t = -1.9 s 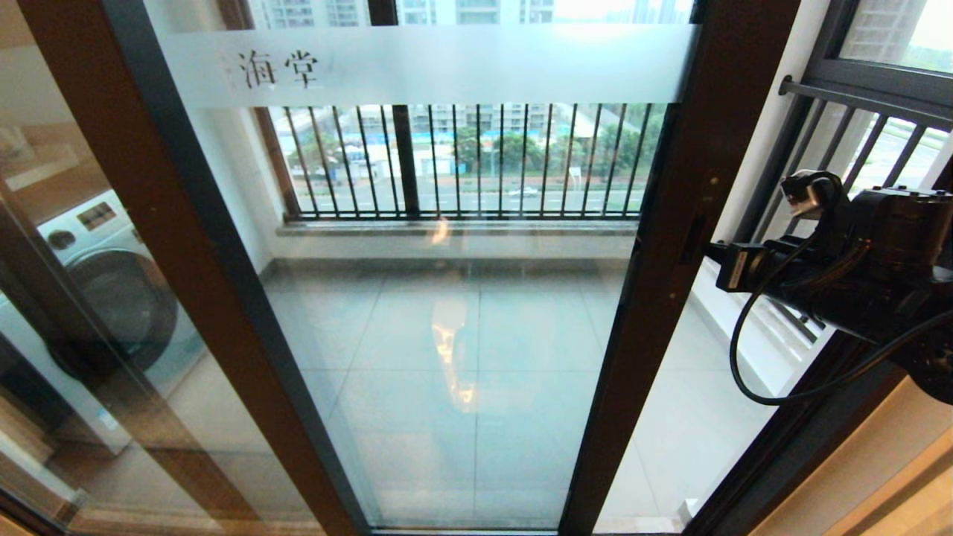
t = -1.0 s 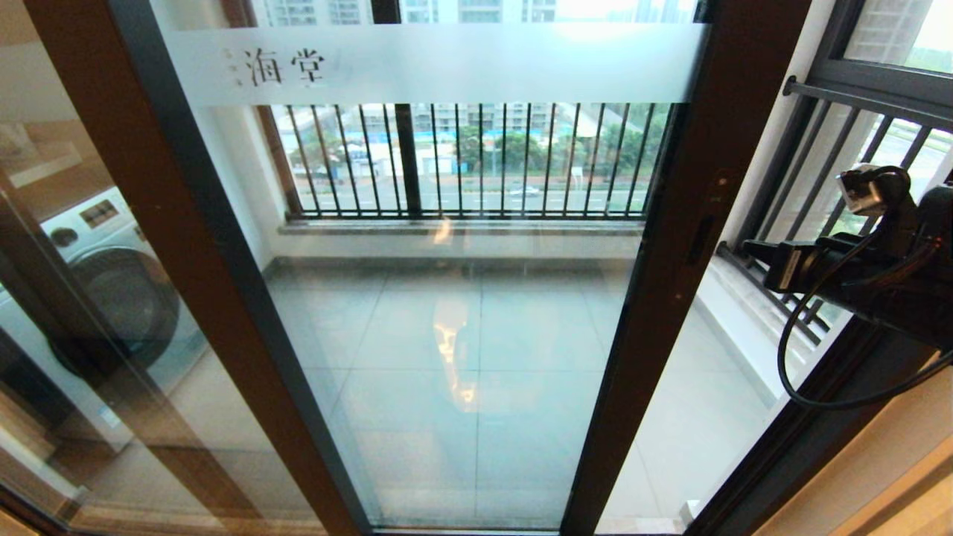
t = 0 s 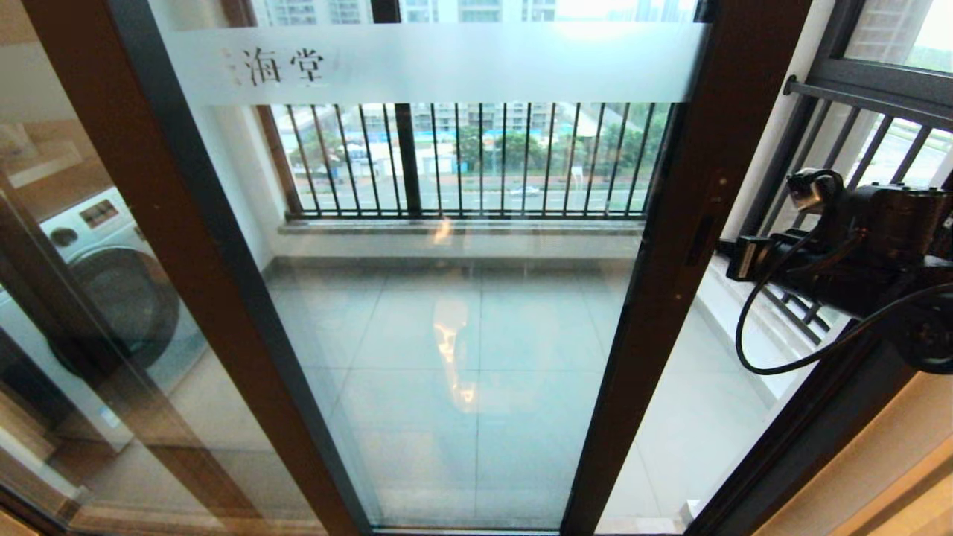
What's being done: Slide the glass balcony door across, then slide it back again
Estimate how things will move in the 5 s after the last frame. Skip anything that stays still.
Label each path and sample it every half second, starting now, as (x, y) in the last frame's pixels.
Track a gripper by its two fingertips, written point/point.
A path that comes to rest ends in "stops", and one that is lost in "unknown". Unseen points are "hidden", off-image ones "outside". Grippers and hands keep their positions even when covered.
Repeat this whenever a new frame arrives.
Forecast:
sliding glass door: (411, 256) (409, 256) (408, 256) (403, 256) (385, 256) (374, 256) (369, 256) (364, 256) (356, 256) (348, 256) (339, 256)
robot's right gripper: (695, 230)/(697, 230) (674, 235)/(676, 234) (668, 235)/(670, 235) (658, 236)/(661, 236) (653, 236)/(655, 236) (645, 237)/(647, 237) (635, 241)/(637, 240) (629, 242)/(632, 241) (622, 243)/(625, 243) (614, 245)/(616, 244) (607, 246)/(609, 246)

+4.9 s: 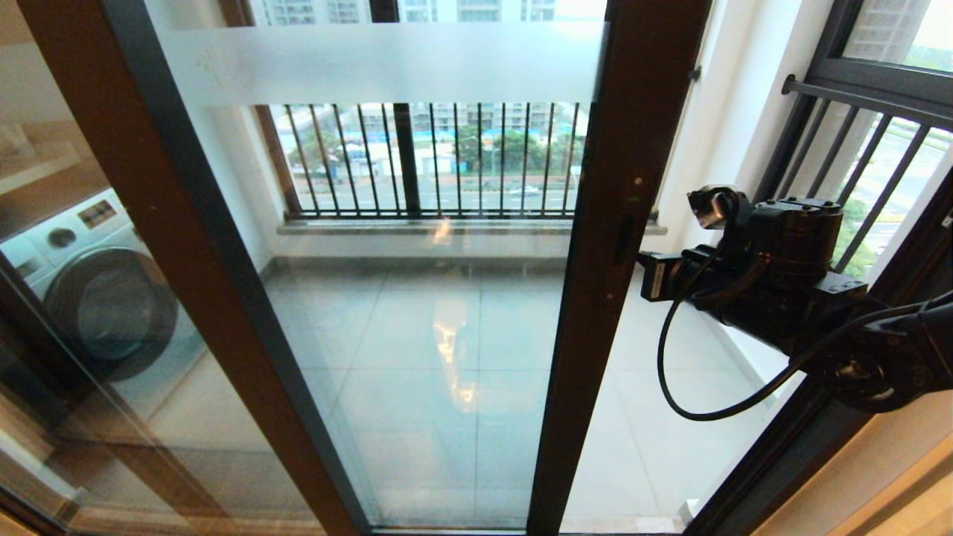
sliding glass door: (341, 256) (333, 256) (328, 256) (326, 256) (322, 256) (322, 256) (322, 256) (321, 256) (317, 256) (313, 256) (304, 256)
robot's right gripper: (608, 245)/(611, 245) (603, 247)/(605, 247) (596, 249)/(598, 249) (592, 249)/(594, 248) (589, 250)/(592, 249) (599, 244)/(602, 243) (608, 238)/(610, 238) (592, 239)/(594, 238) (579, 241)/(582, 241) (570, 243)/(572, 242) (560, 241)/(562, 240)

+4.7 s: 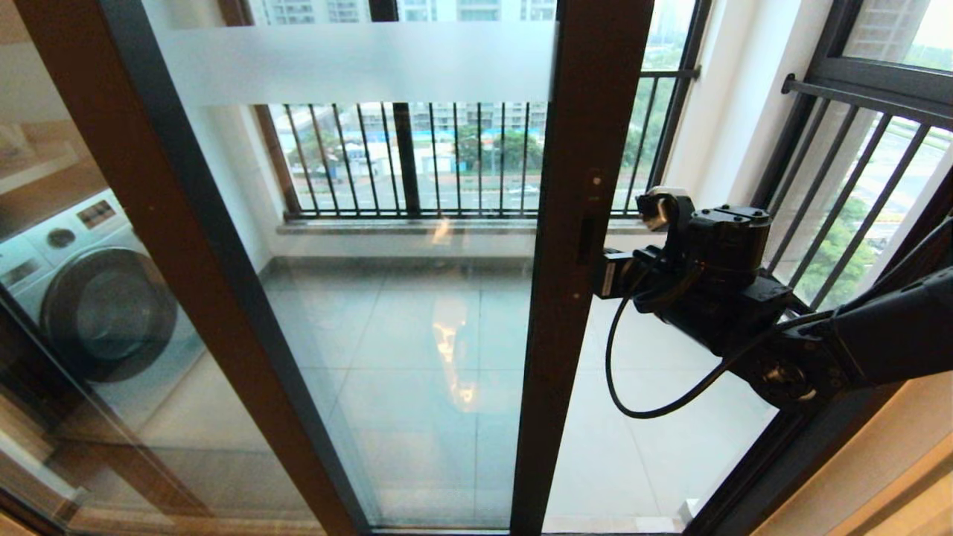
sliding glass door: (311, 256) (297, 256) (283, 256) (272, 256) stops
robot's right gripper: (564, 242)/(567, 242) (553, 243)/(555, 242) (533, 252)/(536, 252) (537, 253)/(539, 252) (595, 229)/(597, 229) (686, 240)/(689, 240) (858, 290)/(861, 290) outside stops

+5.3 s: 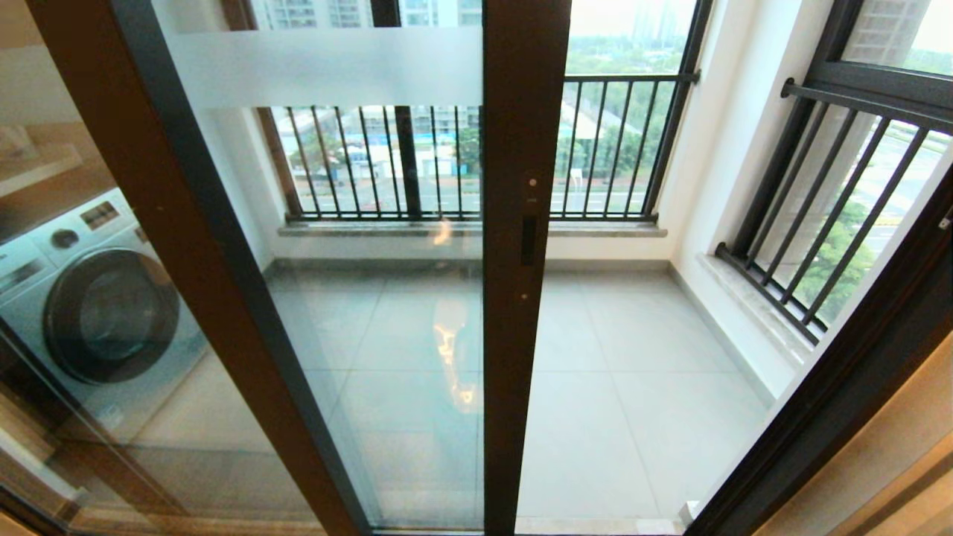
robot's left gripper: outside outside outside outside (18, 491)/(22, 493) (289, 206)/(292, 206) (565, 212)/(568, 213) (594, 227)/(598, 227) (568, 252)/(570, 252) (616, 196)/(619, 197) (633, 242)/(636, 242)

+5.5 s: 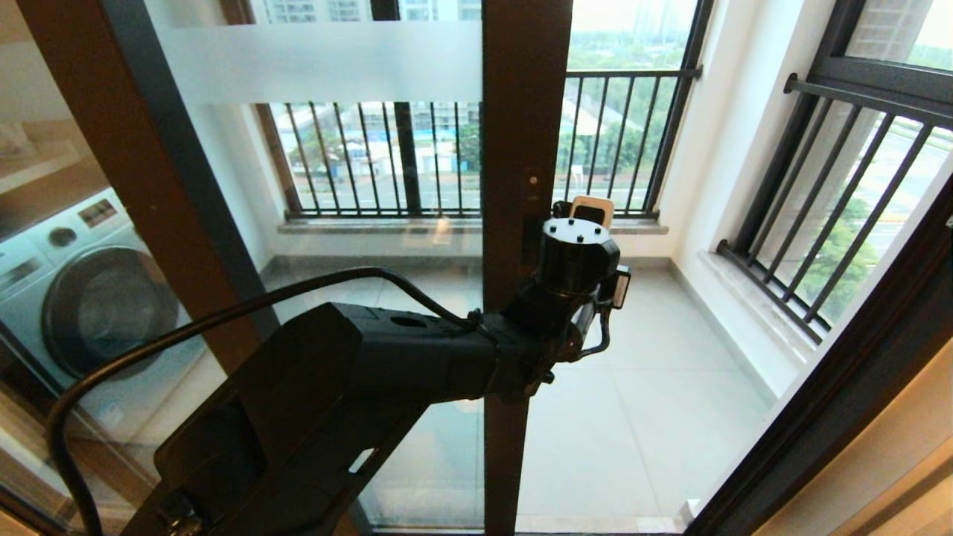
sliding glass door: (272, 256) (272, 256) (271, 256) (271, 256) (270, 256) (269, 256) (267, 257) (265, 258) (260, 258) (245, 261) (238, 262)
robot's left gripper: (609, 245)/(612, 245) (584, 243)/(586, 243) (570, 236)/(572, 237) (563, 234)/(565, 235) (554, 232)/(557, 233) (547, 233)/(550, 233) (540, 232)/(542, 232) (537, 230)/(540, 231) (527, 232)/(529, 233) (503, 225)/(505, 225) (503, 228)/(505, 228)

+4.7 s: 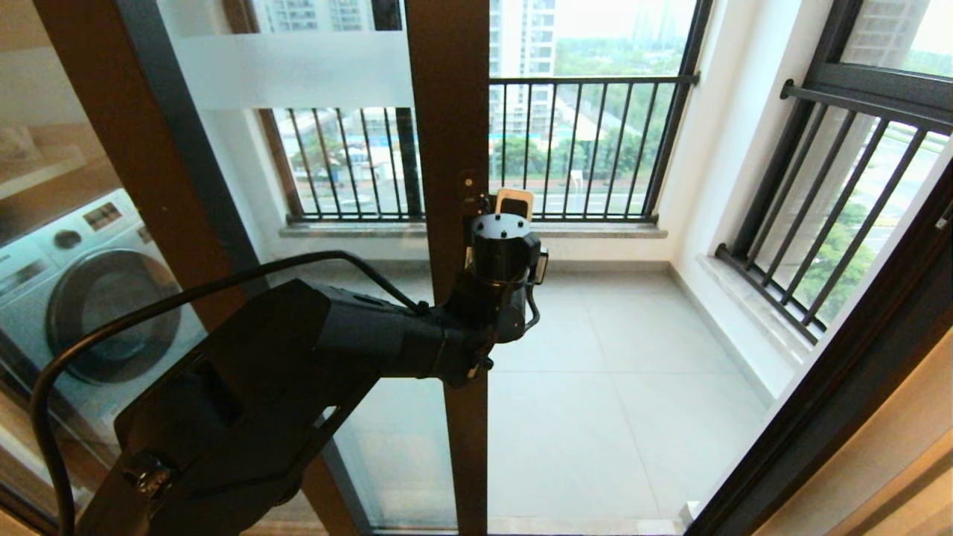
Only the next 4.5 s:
sliding glass door: (238, 262) (238, 262) (234, 263) (225, 264) (214, 267) (211, 268) (206, 270) (197, 272) (192, 273) (188, 274)
robot's left gripper: (503, 224)/(505, 224) (500, 229)/(502, 229) (487, 227)/(489, 228) (469, 226)/(471, 227) (460, 223)/(462, 223) (446, 224)/(448, 224) (434, 224)/(436, 224) (420, 222)/(422, 222) (410, 222)/(412, 222) (417, 215)/(419, 215)

